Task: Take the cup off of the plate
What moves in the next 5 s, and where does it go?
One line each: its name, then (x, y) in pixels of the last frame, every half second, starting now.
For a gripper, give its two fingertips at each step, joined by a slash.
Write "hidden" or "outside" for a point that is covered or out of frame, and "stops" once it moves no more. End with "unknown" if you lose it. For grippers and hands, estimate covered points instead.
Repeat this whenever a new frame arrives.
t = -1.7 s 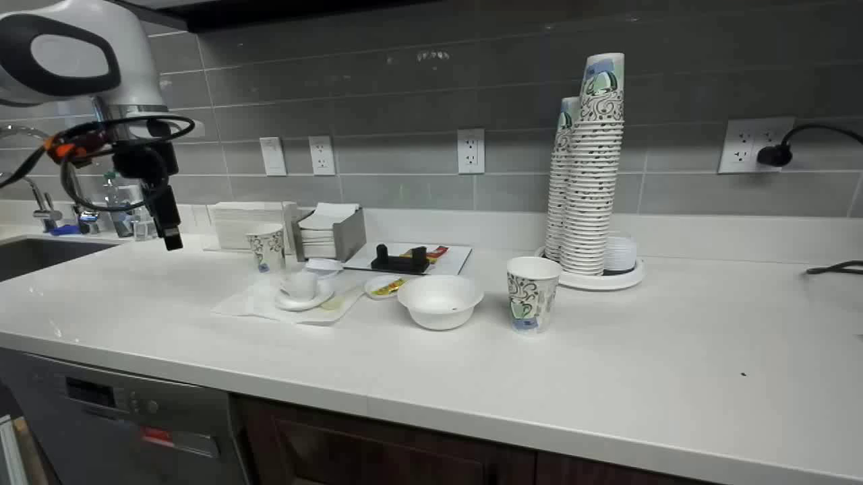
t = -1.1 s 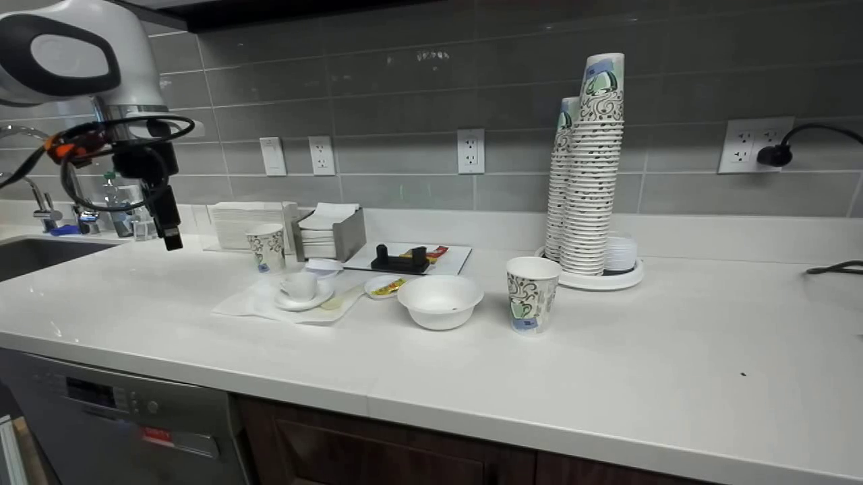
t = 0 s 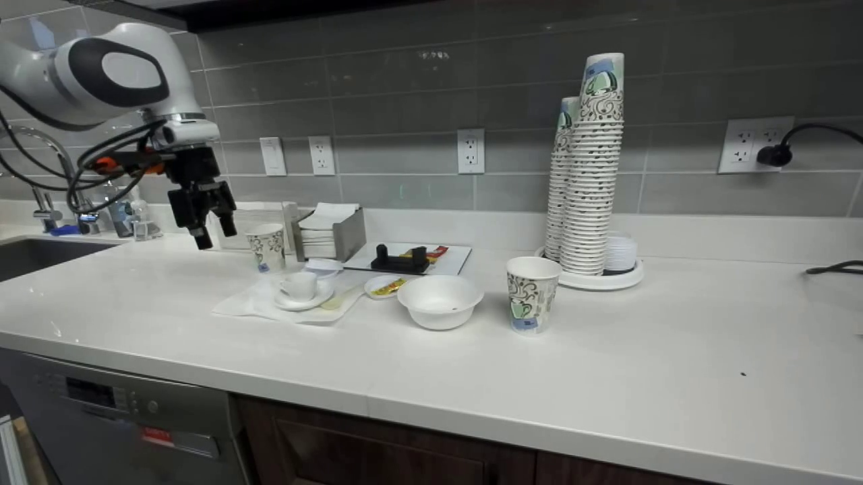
small white cup: (299, 286) (299, 286) (299, 286) (299, 286) (299, 286) (299, 286) (299, 286) (299, 286) (299, 287) (303, 279) (319, 257)
gripper: (209, 248)/(232, 236) (220, 256)/(255, 243) (229, 269)/(261, 255) (254, 273)/(279, 259) (267, 280)/(282, 270) (273, 284)/(285, 276) (278, 287)/(287, 282) (280, 289)/(287, 285) (284, 290)/(287, 287) (286, 286)/(289, 284) (301, 257)/(304, 255)

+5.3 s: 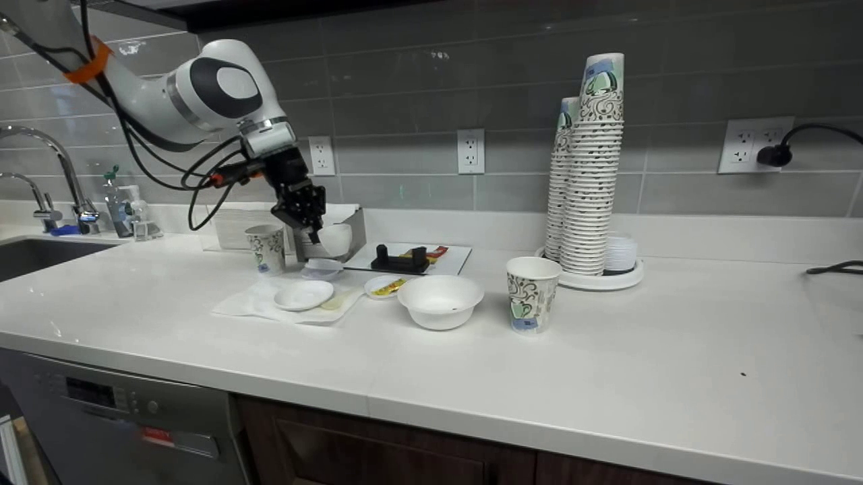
small white cup: (334, 240) (347, 247) (349, 278) (357, 304) (372, 314) (378, 316) stops
gripper: (319, 242)/(322, 240) (333, 248)/(337, 246) (334, 277)/(338, 275) (343, 301)/(348, 299) (357, 312)/(361, 309) (365, 313)/(369, 310) (364, 318)/(368, 315) (359, 321)/(372, 312) (343, 316)/(371, 295) (317, 273)/(339, 251) (287, 211)/(295, 199)

